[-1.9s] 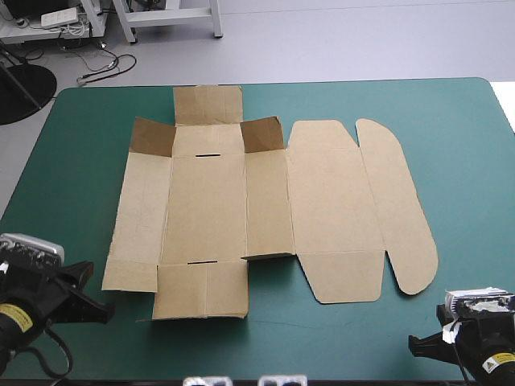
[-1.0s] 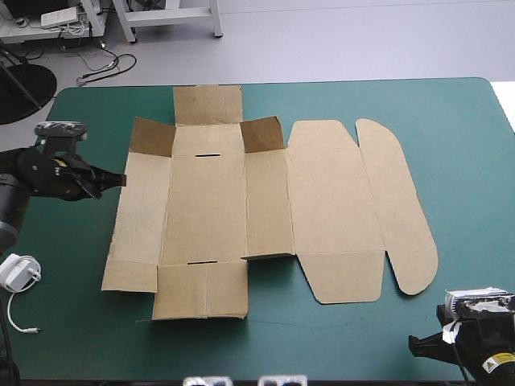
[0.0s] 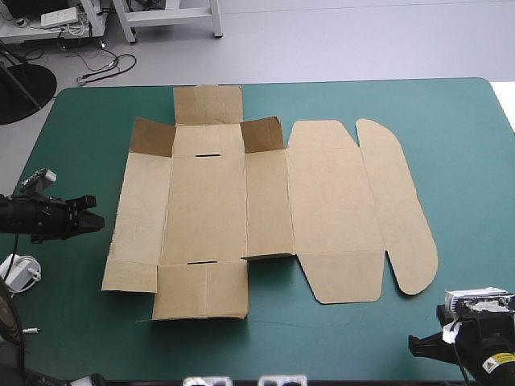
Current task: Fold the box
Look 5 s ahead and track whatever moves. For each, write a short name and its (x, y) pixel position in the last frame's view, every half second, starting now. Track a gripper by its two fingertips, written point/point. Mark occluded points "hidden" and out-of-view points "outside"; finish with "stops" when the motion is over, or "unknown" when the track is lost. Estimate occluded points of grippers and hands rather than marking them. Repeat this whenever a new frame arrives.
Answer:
brown cardboard box: (264, 207) (264, 207) (265, 207) (267, 207) (261, 206) (272, 221) (286, 240) (290, 253) stops
left gripper: (104, 222)/(102, 227) (122, 225)/(116, 233) (140, 228)/(130, 240) (156, 231)/(146, 242) (147, 217)/(142, 221) (162, 184)/(158, 182) (196, 165)/(194, 159) (232, 165)/(231, 158) (234, 165)/(233, 157) (233, 169)/(232, 161) (232, 172)/(231, 164)
right gripper: (438, 308)/(442, 306) (438, 308)/(442, 306) (438, 308)/(442, 306) (438, 308)/(442, 306) (438, 308)/(442, 306) (438, 308)/(442, 306) (438, 308)/(442, 306) (440, 301)/(444, 298) (448, 247)/(451, 244) (426, 196)/(428, 195) (404, 144)/(405, 146)

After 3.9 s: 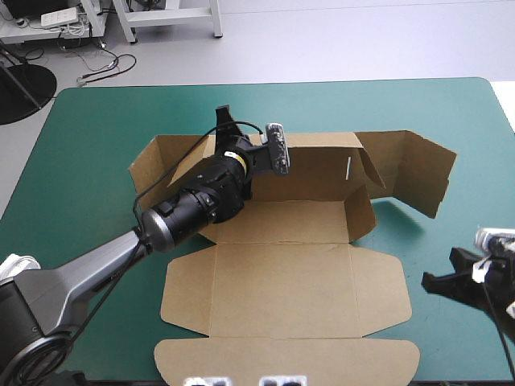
left gripper: (234, 165)/(233, 157) (233, 168)/(232, 160) (232, 172)/(231, 164) (231, 174)/(231, 166) (232, 174)/(232, 166) (234, 175)/(233, 167) (234, 175)/(233, 167) (234, 175)/(233, 167) (231, 174)/(230, 166) stops
right gripper: (451, 253)/(454, 249) (428, 202)/(431, 201) (406, 150)/(408, 152) (390, 129)/(391, 133) (383, 152)/(383, 156) (375, 175)/(376, 179) (367, 186)/(367, 190) (360, 193)/(361, 198) (340, 194)/(344, 200) (338, 184)/(345, 193) (343, 175)/(352, 184)

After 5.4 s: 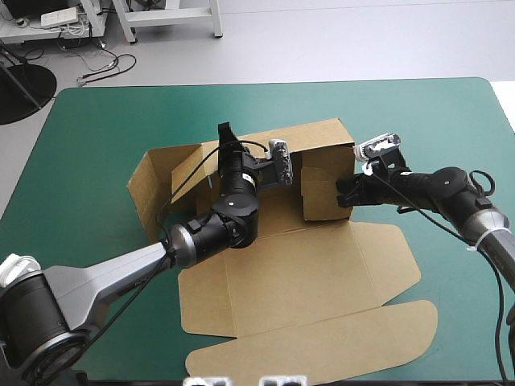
left gripper: (229, 173)/(229, 165) (229, 173)/(229, 165) (235, 176)/(234, 159) (241, 179)/(240, 152) (249, 182)/(248, 147) (261, 171)/(263, 140) (173, 118)/(186, 108) (60, 115)/(85, 116) (65, 134)/(83, 137) (71, 153)/(81, 158) (73, 160)/(80, 165)
right gripper: (336, 184)/(348, 191) (335, 195)/(348, 199) (337, 191)/(349, 195) (340, 186)/(350, 190) (343, 182)/(351, 185) (343, 182)/(351, 185) (344, 184)/(352, 186) (347, 180)/(357, 181) (350, 159)/(364, 159) (353, 137)/(372, 138) (348, 140)/(365, 140)

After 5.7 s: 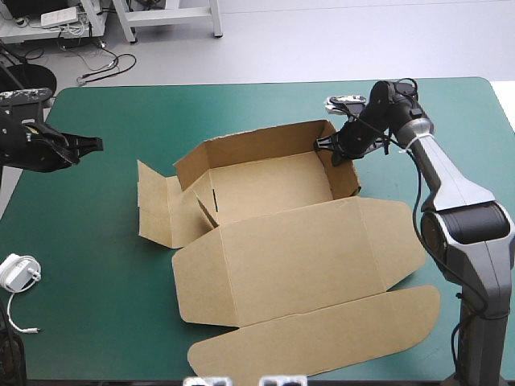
brown cardboard box: (291, 250) (298, 195) (296, 163) (299, 166) (299, 169) (298, 173) (295, 177) (287, 184) (271, 197) (255, 210) (259, 236)
left gripper: (73, 158)/(78, 162) (91, 143)/(90, 149) (131, 114)/(130, 121) (167, 104)/(166, 109) (188, 99)/(188, 104) (200, 100)/(200, 104) (205, 108)/(205, 113) (202, 118)/(202, 123) (188, 129)/(184, 133) (175, 141)/(169, 144) (191, 160)/(180, 163)
right gripper: (335, 164)/(344, 162) (368, 117)/(376, 119) (392, 88)/(400, 91) (390, 87)/(397, 90) (379, 86)/(386, 90) (367, 87)/(374, 90) (359, 90)/(367, 93) (348, 97)/(356, 99) (334, 109)/(342, 111) (321, 122)/(329, 122) (323, 147)/(331, 147)

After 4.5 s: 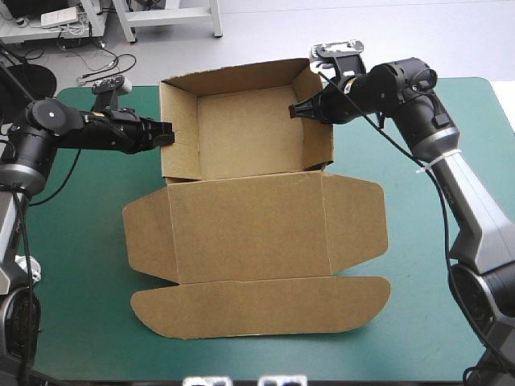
brown cardboard box: (255, 209) (259, 235) (254, 259) (251, 269) (251, 269) (251, 269) (251, 269) (250, 269) (291, 268) (418, 238) (423, 244)
left gripper: (174, 140)/(168, 143) (190, 159)/(180, 163) (202, 176)/(190, 178) (206, 184)/(193, 184) (207, 186)/(192, 186) (207, 172)/(188, 170) (188, 143)/(177, 140) (147, 144)/(147, 145) (106, 240)/(111, 243) (79, 285)/(83, 288) (79, 283)/(84, 286)
right gripper: (321, 121)/(329, 121) (323, 146)/(331, 146) (322, 174)/(330, 173) (318, 188)/(329, 185) (315, 186)/(334, 183) (320, 170)/(339, 168) (327, 145)/(345, 144) (320, 175)/(332, 174) (346, 180)/(354, 178) (495, 169)/(506, 169) (481, 178)/(507, 180)

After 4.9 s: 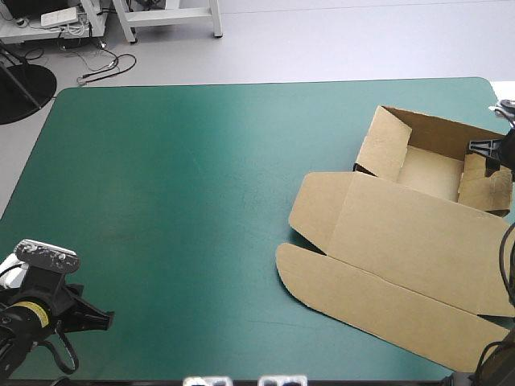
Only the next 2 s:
left gripper: (77, 285)/(82, 287) (86, 279)/(90, 281) (92, 285)/(97, 287) (95, 299)/(100, 302) (96, 298)/(101, 300)
right gripper: (488, 175)/(513, 179) (461, 187)/(484, 184) (448, 220)/(468, 211) (451, 276)/(464, 267) (446, 298)/(451, 294)

